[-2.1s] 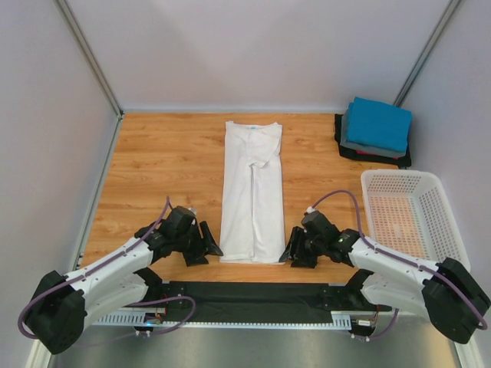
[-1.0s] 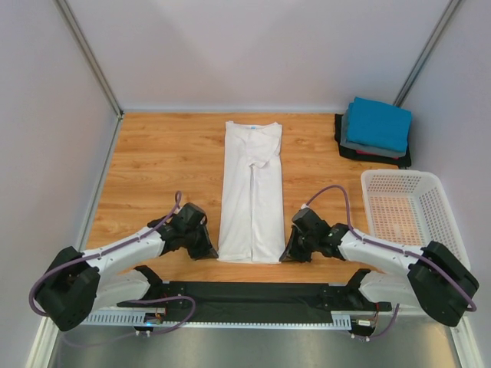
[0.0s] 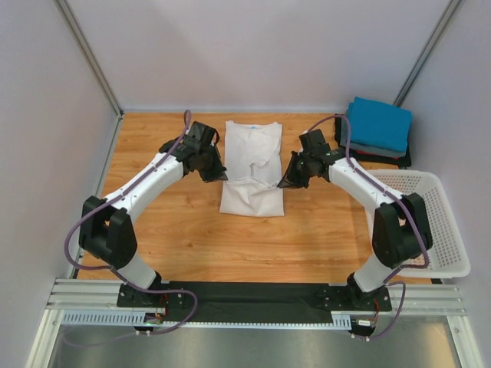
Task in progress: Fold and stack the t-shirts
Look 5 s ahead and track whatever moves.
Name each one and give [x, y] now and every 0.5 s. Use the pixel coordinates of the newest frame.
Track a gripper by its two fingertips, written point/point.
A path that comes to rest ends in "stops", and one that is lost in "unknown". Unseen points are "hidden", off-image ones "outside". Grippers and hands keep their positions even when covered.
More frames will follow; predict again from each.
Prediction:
white t-shirt: [252, 169] [253, 167] [252, 164] [252, 163] [252, 163] [252, 163] [252, 163] [252, 164] [252, 173] [254, 209] [249, 220]
robot's left gripper: [226, 178]/[226, 178] [225, 173]/[225, 173] [224, 168]/[224, 168] [218, 165]/[229, 159] [213, 163]/[231, 152] [213, 201]/[230, 193] [216, 204]/[228, 199] [221, 206]/[226, 203] [224, 212]/[224, 212] [217, 247]/[217, 247] [208, 249]/[208, 249]
robot's right gripper: [279, 186]/[279, 186] [279, 176]/[279, 176] [280, 174]/[280, 174] [273, 159]/[279, 162] [274, 161]/[286, 167] [281, 195]/[292, 200] [280, 200]/[288, 203] [281, 200]/[285, 202] [282, 211]/[282, 211] [288, 254]/[288, 254] [297, 254]/[297, 254]

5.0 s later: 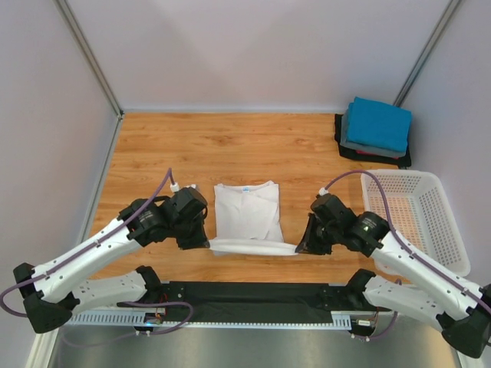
white t-shirt: [249, 221] [249, 216] [250, 209] [250, 200] [245, 187] [240, 185] [247, 203] [253, 227] [254, 226] [254, 217] [250, 209]
robot's left gripper: [208, 244]/[208, 244] [207, 220]/[207, 220] [211, 205]/[211, 205] [209, 193]/[209, 193] [206, 179]/[206, 179] [205, 190]/[205, 190] [214, 239]/[214, 239] [213, 242]/[213, 242] [212, 227]/[212, 227] [212, 210]/[212, 210] [197, 187]/[219, 176]
robot's right gripper: [297, 250]/[297, 250] [294, 215]/[294, 215] [290, 195]/[290, 195] [277, 171]/[277, 171] [273, 161]/[273, 161] [282, 179]/[282, 179] [298, 226]/[298, 226] [303, 228]/[303, 228] [292, 209]/[292, 209] [280, 185]/[280, 185] [257, 166]/[273, 169]

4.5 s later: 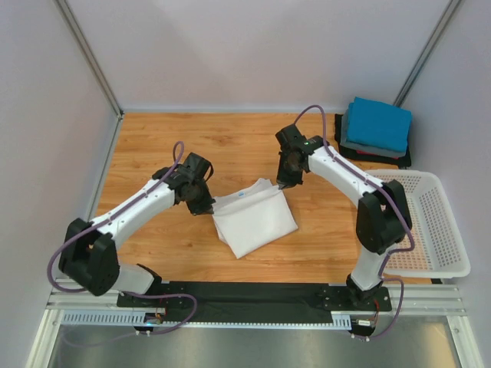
white t-shirt: [254, 218] [250, 209] [247, 202] [247, 202] [242, 195] [240, 192] [240, 192] [241, 193] [242, 193] [243, 192] [256, 184]
robot's left gripper: [212, 211]/[212, 211] [197, 189]/[219, 179] [213, 187]/[214, 187] [219, 196]/[219, 196] [217, 185]/[217, 185] [209, 162]/[220, 158] [200, 195]/[213, 190] [207, 196]/[219, 190] [205, 193]/[223, 185] [192, 175]/[214, 167] [184, 190]/[206, 180]
robot's right gripper: [281, 187]/[281, 187] [257, 166]/[273, 170] [263, 163]/[265, 163] [258, 174]/[258, 174] [267, 172]/[267, 172] [267, 147]/[285, 153] [266, 189]/[286, 195] [260, 188]/[279, 194] [260, 188]/[276, 193] [267, 190]/[267, 190] [280, 176]/[280, 176]

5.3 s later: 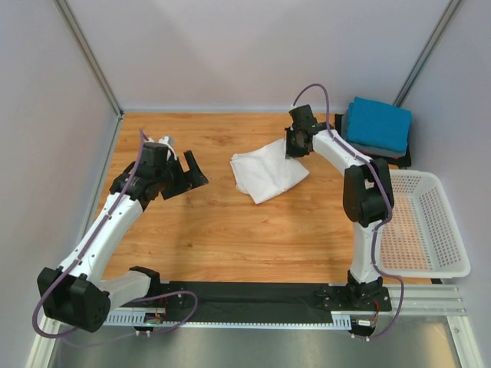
white t-shirt: [269, 170] [307, 141] [327, 125] [348, 114] [362, 105] [370, 104] [373, 112] [375, 116] stops
robot's left gripper: [185, 190]/[207, 181] [192, 188]/[215, 181] [201, 177]/[222, 171] [206, 171]/[227, 163] [211, 168]/[231, 159] [213, 166]/[232, 157] [214, 164]/[233, 154] [206, 150]/[227, 143] [179, 138]/[203, 134] [173, 155]/[198, 150] [174, 147]/[198, 137]
robot's right gripper: [289, 157]/[289, 157] [319, 115]/[319, 115] [341, 112]/[341, 112] [368, 99]/[368, 99] [380, 90]/[380, 90] [391, 88]/[391, 88] [399, 108]/[407, 108] [410, 96]/[440, 100] [427, 74]/[470, 82] [402, 104]/[402, 104] [404, 92]/[404, 92]

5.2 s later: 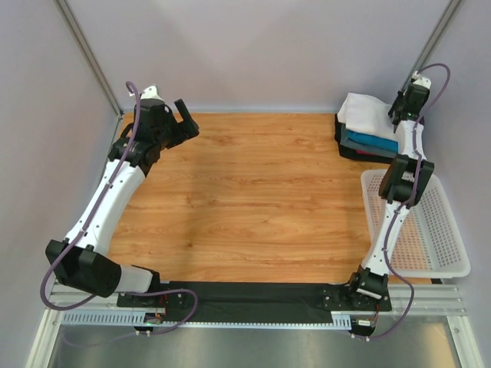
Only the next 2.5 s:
robot's left gripper: [172, 137]/[196, 126] [171, 125]/[197, 117] [143, 135]/[173, 132] [149, 186]/[176, 182] [147, 189]/[174, 183] [146, 190]/[173, 183]
robot's right gripper: [399, 110]/[399, 110] [394, 68]/[419, 74] [400, 93]/[436, 101] [363, 180]/[388, 194] [368, 171]/[394, 186] [369, 165]/[395, 179]

